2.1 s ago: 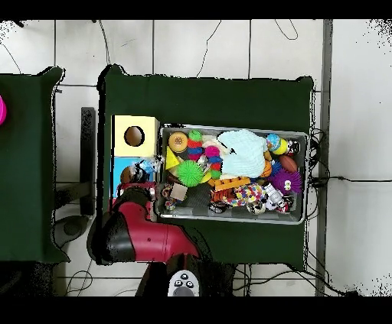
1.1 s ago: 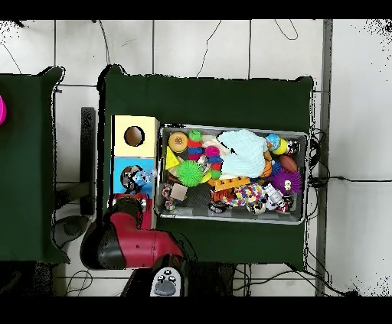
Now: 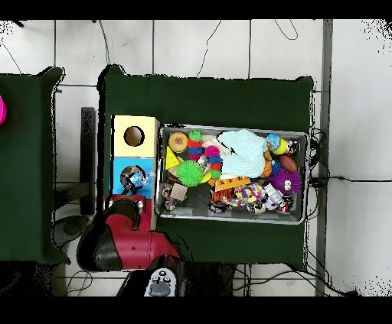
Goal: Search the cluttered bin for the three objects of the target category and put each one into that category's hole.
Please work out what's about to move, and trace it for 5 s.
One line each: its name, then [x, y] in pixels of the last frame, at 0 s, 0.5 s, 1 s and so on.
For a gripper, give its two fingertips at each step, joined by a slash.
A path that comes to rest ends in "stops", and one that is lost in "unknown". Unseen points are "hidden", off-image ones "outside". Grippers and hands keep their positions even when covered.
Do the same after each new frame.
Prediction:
gripper: [135, 185]/[137, 185] [134, 184]/[138, 184] [130, 182]/[142, 183] [130, 182]/[142, 183] [127, 188]/[140, 188] [127, 201]/[139, 200] [133, 204]/[145, 205] [130, 204]/[143, 205] [124, 193]/[137, 194] [120, 185]/[134, 185] [121, 181]/[135, 181]

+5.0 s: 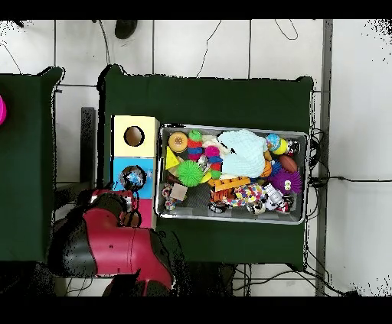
gripper: [120, 181]/[134, 181] [131, 181]/[131, 181] [131, 180]/[131, 180] [131, 172]/[131, 172] [135, 169]/[135, 169] [141, 173]/[141, 173] [143, 167]/[143, 167] [149, 168]/[149, 168] [149, 168]/[149, 168] [146, 167]/[146, 167] [140, 175]/[140, 175]

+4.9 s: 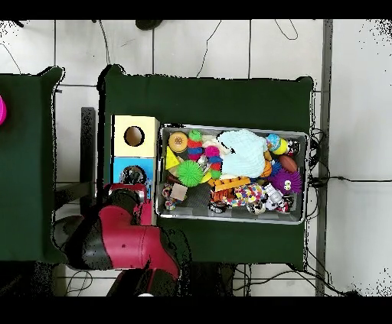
gripper: [141, 173]/[141, 173] [137, 178]/[137, 178] [142, 182]/[142, 182] [146, 183]/[146, 183] [150, 186]/[150, 186] [147, 193]/[147, 193] [145, 206]/[145, 206] [156, 200]/[156, 200] [183, 196]/[183, 196] [208, 193]/[208, 193] [223, 186]/[223, 186]

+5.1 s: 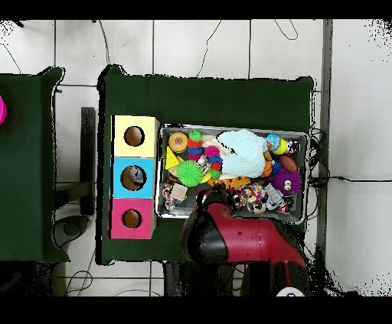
gripper: [226, 185]/[226, 185] [238, 174]/[238, 174] [244, 164]/[244, 164] [245, 153]/[245, 153] [250, 142]/[250, 142] [259, 133]/[259, 133] [264, 128]/[264, 128] [261, 131]/[261, 131] [263, 141]/[263, 141] [280, 144]/[280, 144] [286, 152]/[286, 152]

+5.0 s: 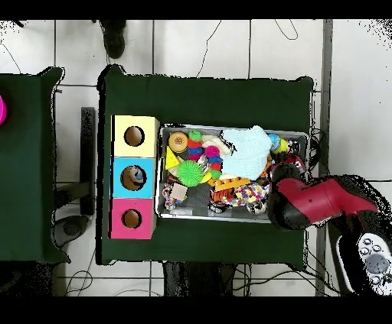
light blue cloth: [246, 153] [238, 152] [236, 152] [237, 155] [238, 159] [239, 160] [239, 160] [239, 160] [240, 158] [242, 155] [243, 151]
orange toy block: [232, 183] [230, 184] [225, 185] [223, 186] [210, 189] [197, 193] stops
multicoloured polka-dot plush: [246, 194] [246, 194] [244, 196] [243, 197] [243, 200] stops
small orange basketball: [264, 169] [264, 169] [262, 169] [262, 170] [260, 176] stops
gripper: [284, 153]/[284, 153] [250, 154]/[250, 154] [249, 158]/[249, 158] [252, 168]/[252, 168] [230, 176]/[230, 176] [203, 175]/[203, 175] [196, 182]/[196, 182] [208, 182]/[208, 182] [224, 176]/[224, 176] [233, 169]/[233, 169] [240, 158]/[240, 158]

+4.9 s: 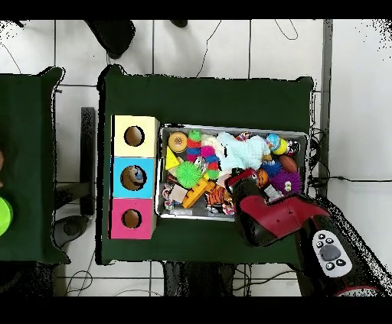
light blue cloth: [243, 152] [244, 145] [245, 140] [250, 132] [262, 135] stops
gripper: [238, 161]/[238, 161] [250, 145]/[250, 145] [256, 134]/[256, 134] [264, 129]/[264, 129] [290, 140]/[290, 140] [300, 150]/[300, 150] [295, 152]/[295, 152] [281, 156]/[281, 156] [259, 159]/[259, 159] [245, 162]/[245, 162] [241, 169]/[241, 169]

